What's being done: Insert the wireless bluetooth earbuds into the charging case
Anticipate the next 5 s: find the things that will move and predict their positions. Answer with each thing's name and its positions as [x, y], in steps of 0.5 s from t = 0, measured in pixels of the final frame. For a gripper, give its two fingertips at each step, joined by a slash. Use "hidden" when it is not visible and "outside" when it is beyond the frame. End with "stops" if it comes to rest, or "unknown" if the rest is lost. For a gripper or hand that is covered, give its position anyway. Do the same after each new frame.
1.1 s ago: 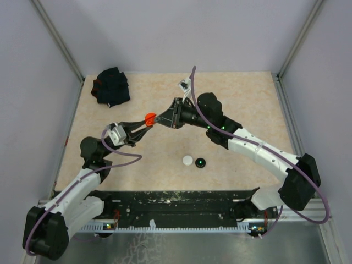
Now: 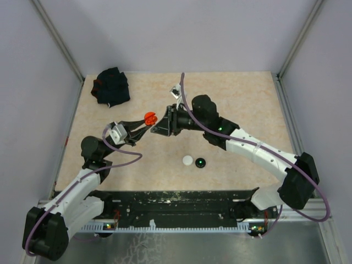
orange charging case: [151, 118] [151, 119] [151, 119] [152, 118] [152, 118] hidden hidden [159, 131] [163, 133] [168, 136] [172, 139]
robot's left gripper: [149, 120]/[151, 123] [149, 120]/[151, 124] [150, 120]/[152, 124] [151, 121]/[153, 124] [151, 121]/[153, 124] [155, 125]/[157, 129] [157, 127]/[158, 131] [159, 132]/[160, 136] [160, 131]/[161, 135] [161, 128]/[162, 131] [168, 136]/[169, 137]
robot's right gripper: [151, 130]/[154, 128] [152, 128]/[158, 122] [150, 129]/[155, 124] [146, 133]/[150, 127] [144, 133]/[149, 128] [141, 127]/[145, 122] [156, 118]/[162, 111] [156, 131]/[160, 123] [159, 134]/[161, 127] [166, 130]/[171, 120] [190, 133]/[202, 126]

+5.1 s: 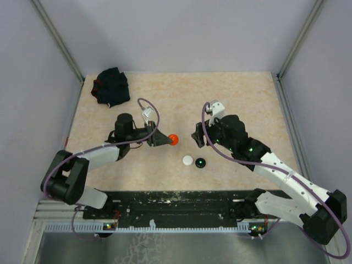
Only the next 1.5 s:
orange charging case: [173, 140] [180, 154] stops
robot's left gripper: [171, 140]/[172, 141] [179, 154]/[181, 154] [170, 147]/[180, 146] [134, 131]/[150, 130]
robot's right gripper: [192, 134]/[204, 127] [197, 136]/[210, 130] [200, 137]/[213, 130] [212, 134]/[231, 130]

